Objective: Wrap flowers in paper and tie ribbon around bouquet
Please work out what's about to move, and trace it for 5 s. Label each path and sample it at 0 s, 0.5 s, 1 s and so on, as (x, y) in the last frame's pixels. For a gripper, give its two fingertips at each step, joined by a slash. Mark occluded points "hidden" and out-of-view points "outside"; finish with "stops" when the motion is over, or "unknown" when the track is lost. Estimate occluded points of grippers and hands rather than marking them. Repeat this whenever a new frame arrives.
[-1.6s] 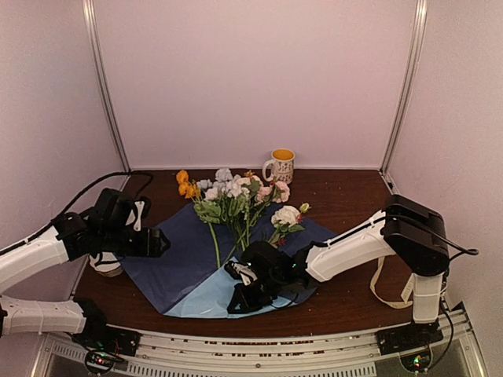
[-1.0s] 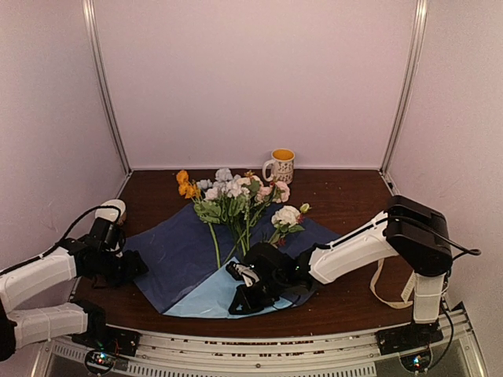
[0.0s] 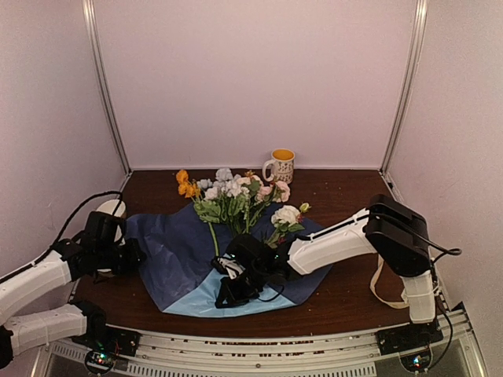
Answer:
blue wrapping paper: (223, 258) (231, 258) (238, 258) (245, 258) (253, 258) (255, 258) (251, 258) (243, 258) (232, 258) (225, 259) (225, 259)
robot's left gripper: (145, 256)/(145, 256) (160, 236)/(160, 236) (153, 253)/(154, 253) (165, 241)/(165, 241) (200, 227)/(201, 227) (214, 228)/(214, 228) (219, 230)/(219, 230) (190, 250)/(190, 249) (146, 256)/(161, 254) (152, 249)/(167, 254) (197, 296)/(207, 307)
robot's right gripper: (218, 305)/(219, 305) (218, 304)/(219, 304) (206, 291)/(209, 291) (208, 292)/(211, 292) (209, 288)/(211, 288) (224, 255)/(227, 256) (235, 261)/(244, 261) (264, 294)/(278, 289) (261, 298)/(263, 298) (258, 295)/(258, 295) (259, 294)/(259, 294)

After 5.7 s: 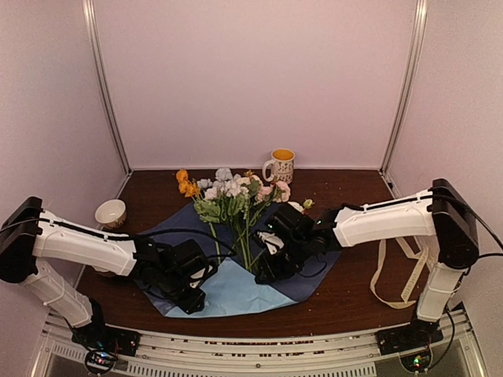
blue wrapping paper: (225, 259) (225, 259) (225, 259) (225, 259) (225, 259) (225, 259) (224, 259) (225, 257) (241, 257) (258, 256) (262, 253)
bunch of artificial flowers: (240, 210) (240, 210) (240, 210) (240, 210) (240, 210) (240, 210) (240, 210) (240, 210) (241, 210) (247, 210) (250, 209)
robot's left gripper: (193, 303)/(201, 309) (194, 302)/(202, 308) (194, 302)/(202, 307) (187, 299)/(202, 308) (141, 268)/(162, 264) (132, 293)/(153, 281) (143, 284)/(149, 280) (146, 262)/(147, 262) (175, 246)/(176, 246) (219, 232)/(219, 232) (226, 231)/(226, 231)
robot's right gripper: (256, 282)/(263, 281) (228, 301)/(230, 301) (214, 309)/(214, 309) (212, 308)/(212, 308) (212, 308)/(212, 308) (212, 308)/(212, 308) (212, 307)/(212, 307) (210, 306)/(211, 306) (212, 305)/(212, 305) (219, 299)/(219, 299) (243, 280)/(245, 281)

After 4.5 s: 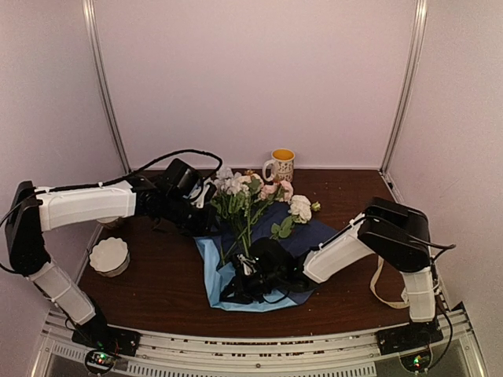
robot's left gripper: (220, 232)/(221, 232) (226, 230)/(227, 230) (247, 236)/(248, 236) (250, 243)/(250, 243) (225, 233)/(225, 233) (233, 238)/(233, 238) (239, 244)/(240, 244) (238, 245)/(238, 245) (238, 241)/(238, 241) (236, 242)/(241, 242) (219, 232)/(228, 237)
robot's right gripper: (221, 298)/(221, 298) (243, 281)/(245, 282) (239, 280)/(240, 281) (246, 271)/(249, 272) (217, 280)/(219, 281) (216, 284)/(218, 285) (230, 278)/(232, 280) (242, 265)/(249, 268) (223, 262)/(241, 265) (242, 275)/(242, 275) (245, 278)/(246, 278)

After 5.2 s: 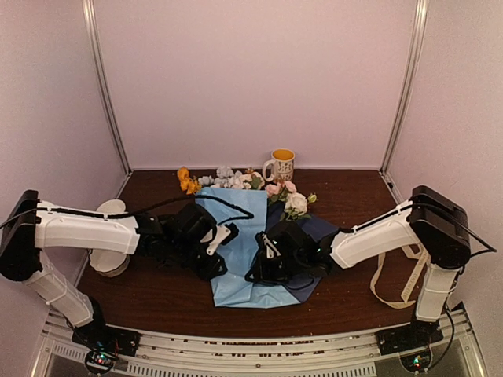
robot's left gripper: (220, 266)/(225, 271) (225, 291)/(230, 297) (234, 289)/(237, 296) (249, 292)/(250, 296) (247, 250)/(250, 256) (252, 234)/(259, 240) (254, 243)/(260, 248) stops
robot's right gripper: (247, 278)/(247, 278) (250, 283)/(250, 283) (248, 283)/(248, 283) (252, 285)/(252, 285) (251, 284)/(252, 285) (252, 285)/(252, 285) (257, 284)/(261, 285) (322, 265)/(351, 255) (296, 288)/(329, 295) (279, 302)/(300, 318) (286, 298)/(298, 308)

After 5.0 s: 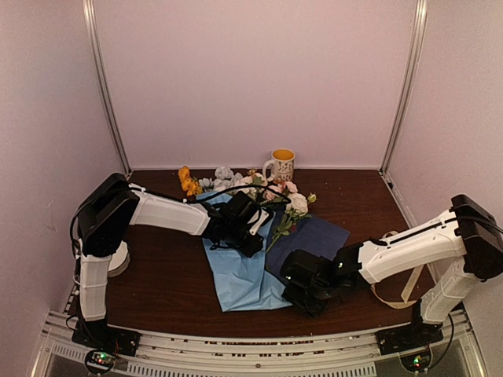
blue wrapping paper: (263, 251) (263, 251) (255, 248) (253, 245) (260, 249) stops
robot's right gripper: (285, 298)/(297, 308) (294, 303)/(295, 304) (279, 277)/(279, 277) (283, 283)/(288, 281) (274, 291)/(304, 292) (283, 296)/(310, 301) (310, 294)/(335, 301) (266, 290)/(276, 291) (287, 302)/(289, 303) (329, 277)/(345, 284) (333, 241)/(358, 255)

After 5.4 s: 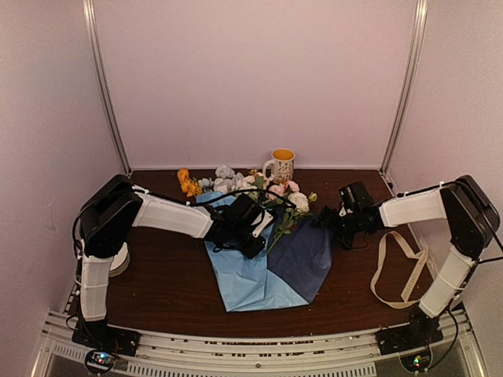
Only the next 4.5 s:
blue wrapping paper: (261, 251) (257, 251) (250, 251) (245, 252) (238, 252) stops
robot's left gripper: (256, 244)/(262, 249) (256, 244)/(262, 249) (256, 244)/(262, 249) (254, 245)/(260, 251) (247, 249)/(257, 257) (231, 236)/(242, 247) (218, 245)/(230, 253) (229, 246)/(240, 254) (229, 248)/(241, 256) (226, 241)/(239, 251)
robot's right gripper: (310, 225)/(331, 243) (298, 228)/(310, 240) (298, 231)/(298, 231) (267, 232)/(268, 232) (258, 240)/(258, 240) (260, 241)/(260, 241) (260, 243)/(260, 243) (251, 226)/(252, 226) (239, 242)/(240, 242) (242, 246)/(242, 246)

